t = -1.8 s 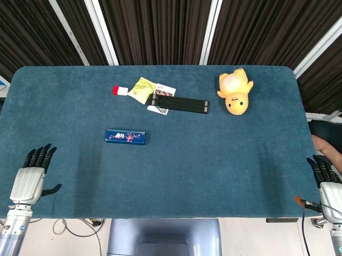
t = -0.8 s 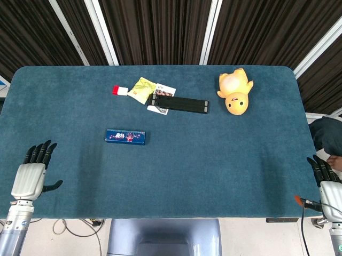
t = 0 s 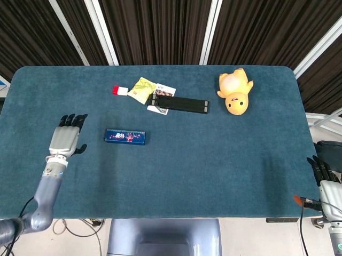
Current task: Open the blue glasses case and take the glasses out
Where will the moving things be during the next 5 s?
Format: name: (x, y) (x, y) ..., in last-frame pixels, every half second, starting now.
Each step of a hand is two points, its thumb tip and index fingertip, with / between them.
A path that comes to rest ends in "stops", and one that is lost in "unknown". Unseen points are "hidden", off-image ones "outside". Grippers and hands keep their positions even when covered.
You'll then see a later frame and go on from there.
blue glasses case: (126, 137) (126, 137) (126, 137) (125, 137) (126, 136) (127, 133) (128, 128) (129, 125) (129, 123) (129, 123) (126, 125)
left robot hand: (86, 145)/(87, 115) (101, 141)/(105, 115) (107, 142)/(112, 117) (110, 142)/(116, 118) (111, 140)/(116, 118) (113, 135)/(117, 115) (117, 126)/(118, 103) (116, 126)/(116, 101) (107, 137)/(110, 111) (107, 144)/(112, 124) (108, 151)/(113, 134)

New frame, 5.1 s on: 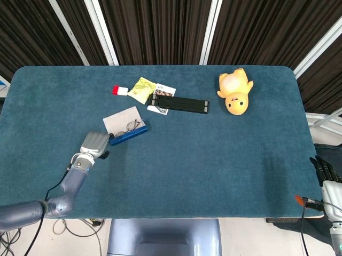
blue glasses case: (125, 126) (120, 147) (123, 153) (125, 155) (123, 161) (119, 170) stops
wire-rimmed glasses: (127, 130) (126, 147) (130, 151) (132, 152) (129, 156) (123, 163) (121, 165) stops
left robot hand: (108, 152)/(113, 136) (118, 177)/(126, 160) (129, 166)/(140, 145) (130, 158)/(141, 137) (120, 156)/(131, 138) (108, 164)/(116, 147) (110, 162)/(116, 146) (119, 159)/(123, 147) (121, 162)/(124, 153) (119, 160)/(122, 152) (119, 160)/(121, 153)

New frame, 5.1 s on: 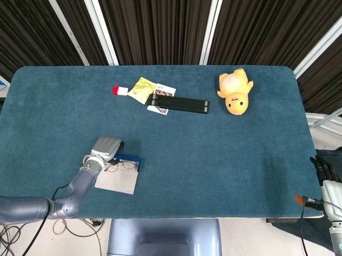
blue glasses case: (119, 173) (118, 169) (115, 160) (112, 159) stops
wire-rimmed glasses: (121, 166) (120, 162) (116, 155) (113, 159) (112, 158) (112, 158) (112, 158) (112, 158) (113, 158) (126, 161) (147, 162)
left robot hand: (119, 161)/(120, 154) (119, 157)/(121, 149) (113, 150)/(114, 142) (110, 148)/(111, 141) (111, 150)/(112, 137) (109, 156)/(110, 149) (109, 155)/(109, 151) (111, 156)/(111, 153) (112, 157)/(113, 154) (126, 160)/(126, 157) (146, 161)/(147, 158)

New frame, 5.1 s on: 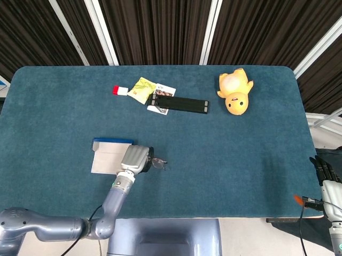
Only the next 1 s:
left robot hand: (150, 161)/(152, 158) (148, 166)/(152, 150) (81, 171)/(81, 141)

